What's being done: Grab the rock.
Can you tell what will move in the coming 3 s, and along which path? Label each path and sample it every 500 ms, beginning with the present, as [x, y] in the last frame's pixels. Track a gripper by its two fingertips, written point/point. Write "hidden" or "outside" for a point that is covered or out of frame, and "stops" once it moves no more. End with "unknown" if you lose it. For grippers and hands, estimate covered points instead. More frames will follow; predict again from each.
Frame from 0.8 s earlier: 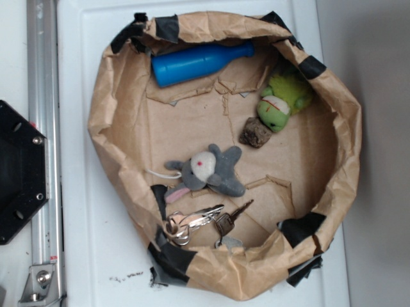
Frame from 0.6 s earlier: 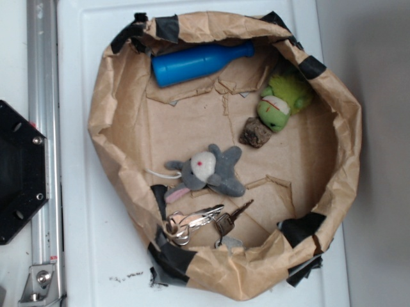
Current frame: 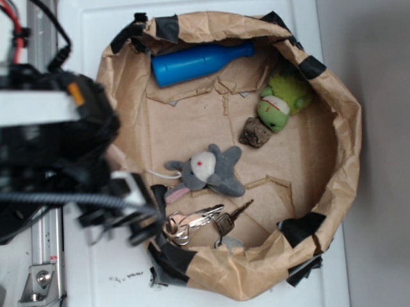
brown rock: [256, 132] [256, 132] [256, 132] hidden hidden hidden [244, 100]
black robot gripper: [102, 189]/[96, 138] [174, 166]/[173, 116] [227, 152]/[232, 102] [246, 152]/[253, 105] [252, 147]/[259, 115] [251, 126]/[251, 96] [250, 114]/[247, 84]

